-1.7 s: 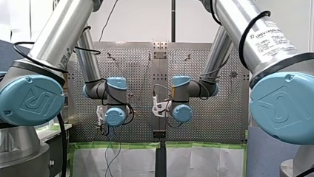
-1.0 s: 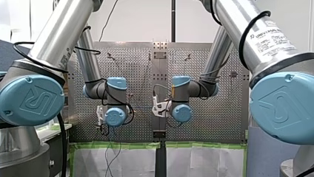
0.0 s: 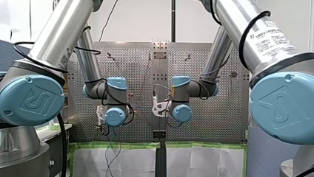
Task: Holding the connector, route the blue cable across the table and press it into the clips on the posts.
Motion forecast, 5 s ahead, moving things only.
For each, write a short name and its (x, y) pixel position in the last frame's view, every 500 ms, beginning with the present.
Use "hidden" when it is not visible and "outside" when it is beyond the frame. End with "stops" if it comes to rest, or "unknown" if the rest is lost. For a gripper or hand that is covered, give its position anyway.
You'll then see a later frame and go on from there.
robot's right gripper: (168, 105) (168, 105) (168, 105) (168, 105) (168, 105) (168, 105) (168, 105) (168, 105) (168, 105) (166, 113) (168, 125)

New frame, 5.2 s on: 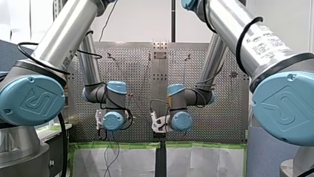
thin blue cable: (114, 136) (112, 131) (110, 127) (109, 122) (108, 117) (107, 113) (107, 109) (106, 109) (104, 109) (102, 109) (99, 108)
robot's left gripper: (128, 113) (122, 105) (117, 95) (116, 80) (112, 69) (111, 64) (108, 57) (107, 51) (104, 55) (101, 53) (100, 54)
robot's right gripper: (168, 123) (162, 107) (157, 88) (156, 79) (149, 74) (143, 64) (140, 58) (139, 58) (136, 61) (134, 60) (132, 57)

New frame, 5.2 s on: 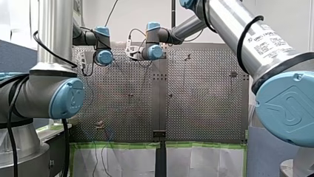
thin blue cable: (98, 108) (97, 108) (98, 109) (99, 109) (100, 108) (102, 108) (104, 107) (106, 106) stops
robot's left gripper: (98, 54) (99, 56) (101, 62) (100, 63) (97, 64) (100, 58) (100, 61) (106, 52) (116, 48) (116, 53) (120, 54)
robot's right gripper: (132, 57) (133, 56) (135, 56) (137, 57) (138, 57) stops

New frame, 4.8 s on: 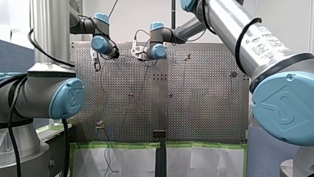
thin blue cable: (107, 107) (107, 107) (106, 108) (105, 110) (104, 112) (106, 114) (107, 116) (108, 115) stops
robot's left gripper: (117, 53) (120, 53) (120, 56) (118, 59) (117, 67) (116, 78) (117, 92) (120, 95) (122, 97) (122, 96) (123, 94)
robot's right gripper: (140, 58) (140, 58) (140, 58) (139, 58) (139, 65) (140, 74) (142, 85) (141, 92) (143, 96) (145, 95) (149, 94)

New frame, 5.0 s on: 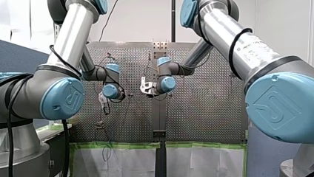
robot's left gripper: (123, 94) (121, 91) (119, 95) (119, 97) (124, 94) (121, 92) (129, 92) (133, 92) (126, 93) (120, 93) (115, 99)
robot's right gripper: (149, 94) (152, 93) stops

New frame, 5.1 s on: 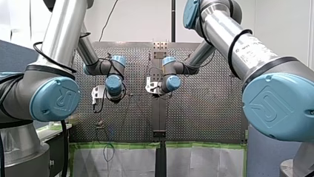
robot's left gripper: (117, 98) (124, 89) (121, 92) (124, 97) (119, 99) (121, 100) (120, 94) (122, 92) (132, 91) (143, 93) (141, 91)

